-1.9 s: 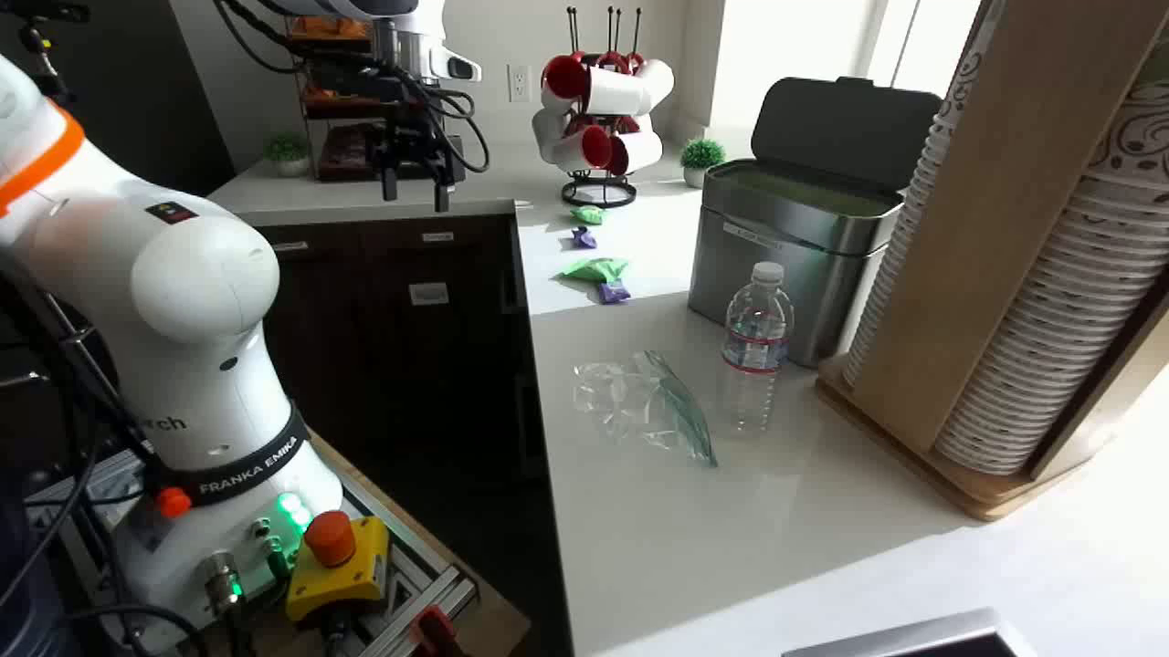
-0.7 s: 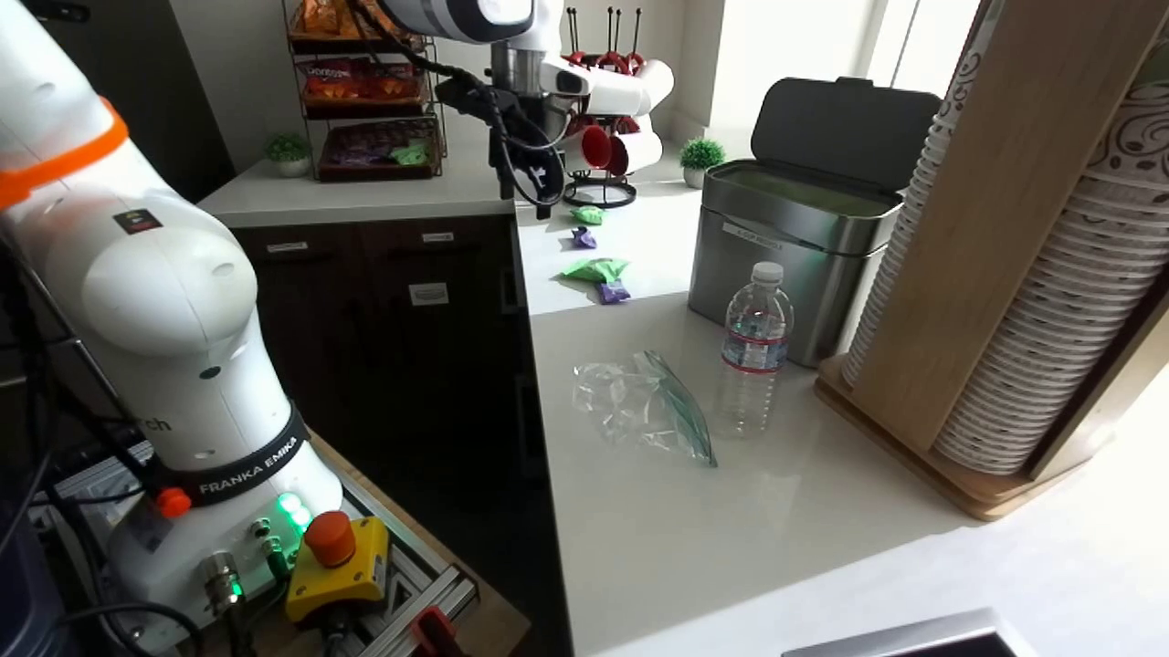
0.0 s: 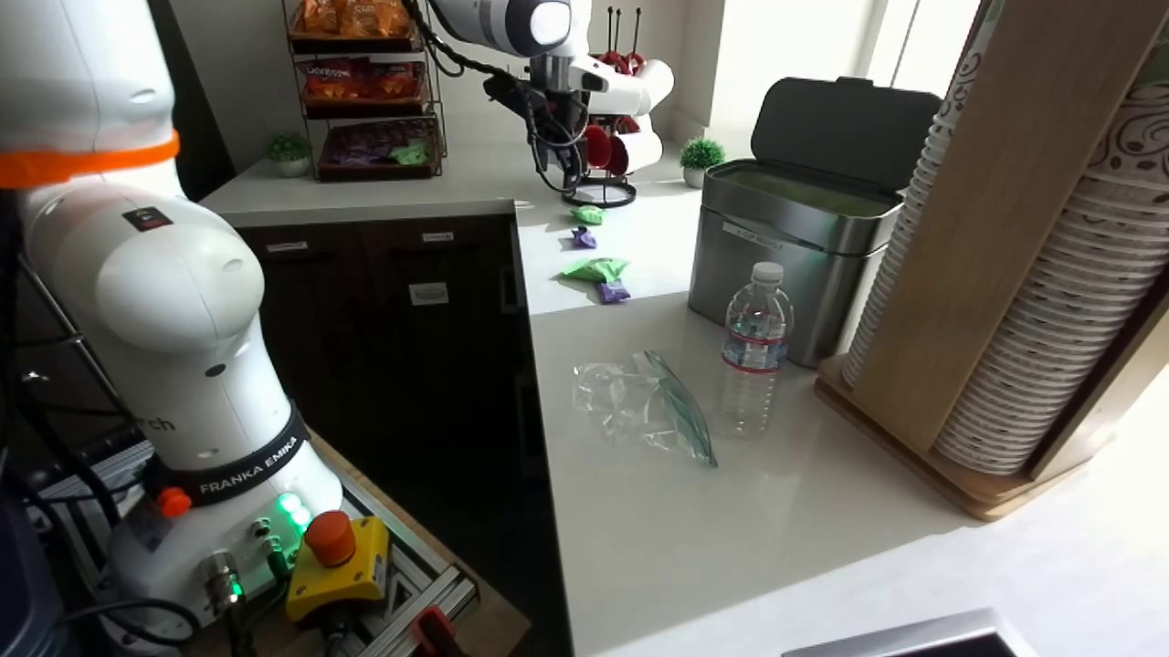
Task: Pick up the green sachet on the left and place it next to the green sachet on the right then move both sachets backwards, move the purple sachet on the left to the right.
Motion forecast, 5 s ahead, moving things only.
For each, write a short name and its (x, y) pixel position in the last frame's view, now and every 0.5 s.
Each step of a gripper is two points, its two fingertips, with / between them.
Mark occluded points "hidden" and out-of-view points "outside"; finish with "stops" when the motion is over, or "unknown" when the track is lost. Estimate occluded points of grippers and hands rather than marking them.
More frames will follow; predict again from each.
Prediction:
gripper: (568, 191)/(542, 172) (566, 192)/(541, 173) (582, 186)/(559, 166) (605, 197)/(586, 173) (608, 206)/(591, 181) (606, 209)/(588, 183) (617, 201)/(600, 173) (627, 193)/(609, 163) (621, 202)/(598, 174) (619, 203)/(588, 183) (613, 203)/(577, 188)

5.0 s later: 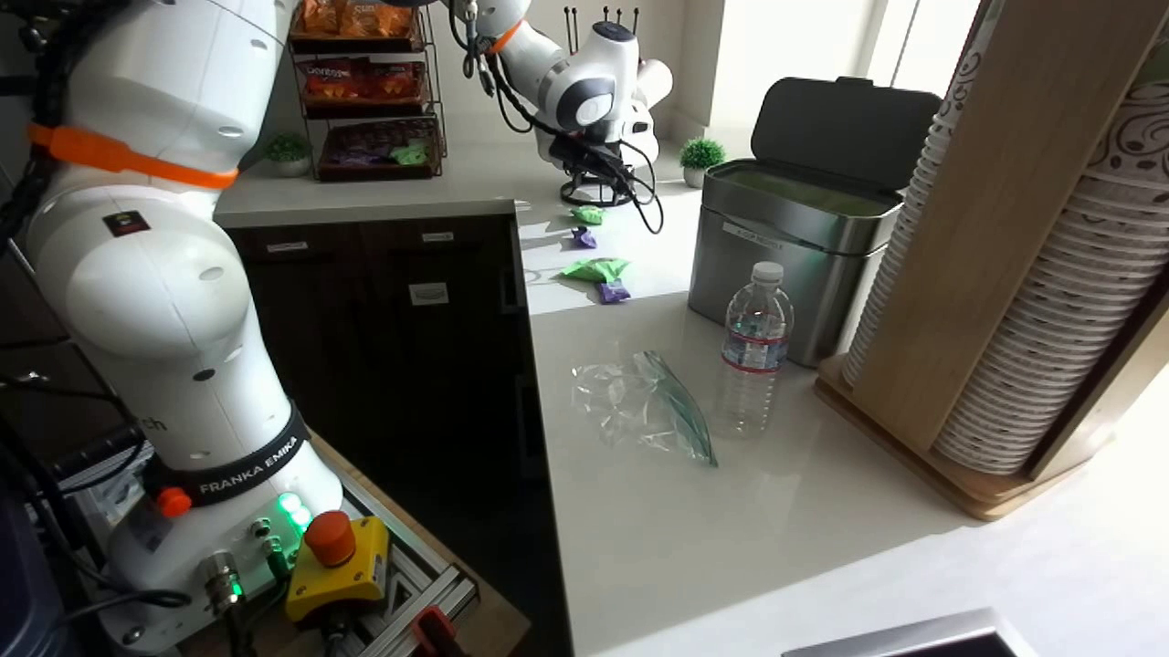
small green sachet: (586, 215) (586, 215) (586, 215) (586, 215) (588, 217) (584, 220) (578, 225) (572, 230) (567, 251) (561, 274) (577, 274)
gripper: (613, 203)/(577, 188) (610, 206)/(572, 197) (609, 207)/(573, 204) (599, 213)/(583, 212) (593, 214)/(589, 214) (597, 203)/(592, 202) (593, 195)/(589, 194) (572, 225)/(568, 223) (557, 255)/(553, 254) (561, 271)/(557, 269) (576, 270)/(573, 268)

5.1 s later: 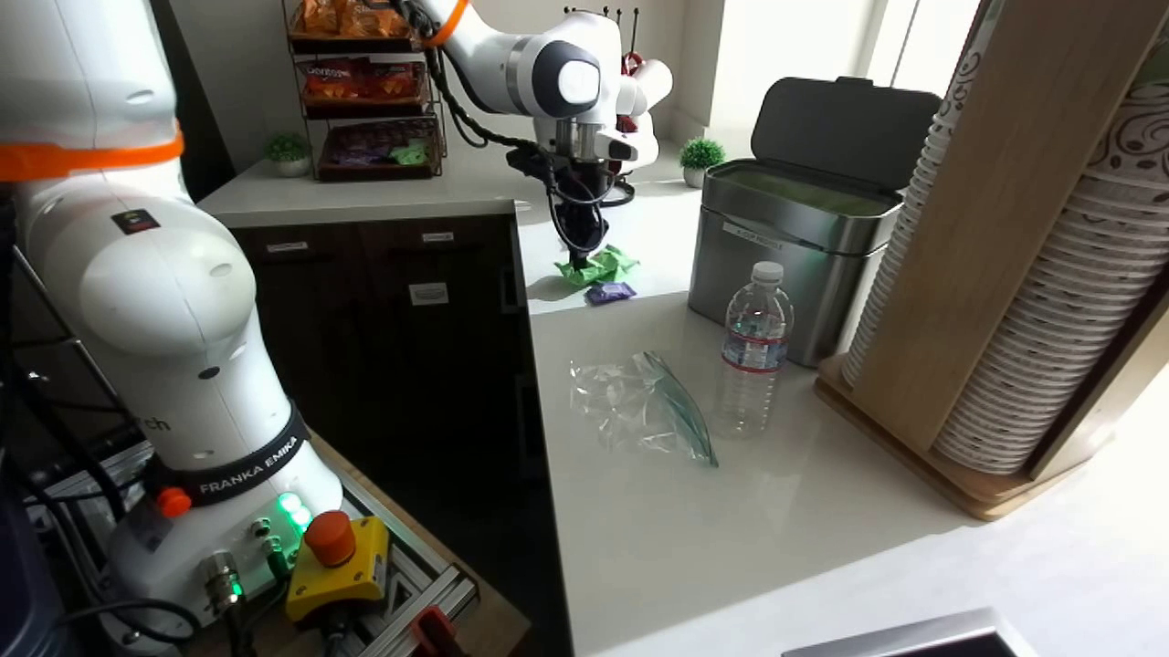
small green sachet: (579, 274) (605, 263) (628, 252) (643, 245) stops
large green sachet: (610, 265) (625, 258) (641, 250) (655, 243) stops
gripper: (579, 269)/(576, 267) (607, 259)/(604, 257) (629, 247)/(626, 245) (644, 238)/(642, 237) (656, 227)/(645, 218) (633, 206)/(609, 188) (600, 221)/(571, 202) (598, 234)/(567, 217) (601, 237)/(571, 223) (593, 237)/(577, 229) (586, 232)/(585, 232)

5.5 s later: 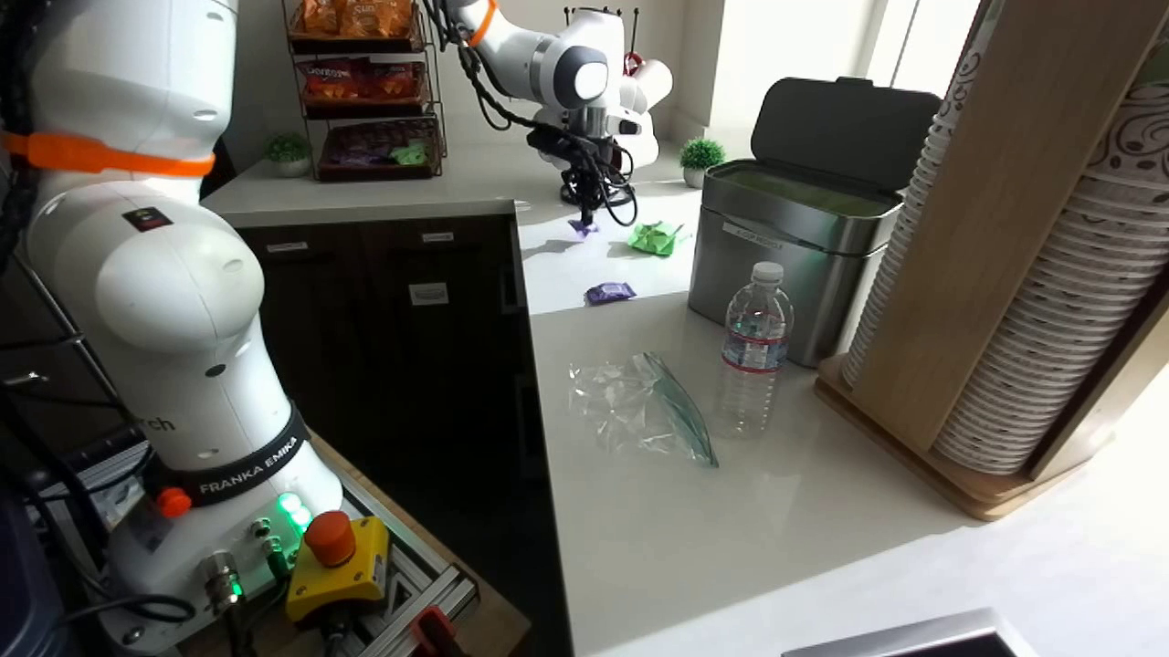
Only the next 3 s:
crumpled purple sachet: (583, 226) (587, 243) (586, 274) (577, 307) stops
gripper: (587, 224)/(587, 224) (590, 238)/(590, 238) (591, 270)/(591, 269) (587, 290)/(581, 285) (608, 277)/(590, 259) (623, 242)/(596, 218) (620, 217)/(588, 195)

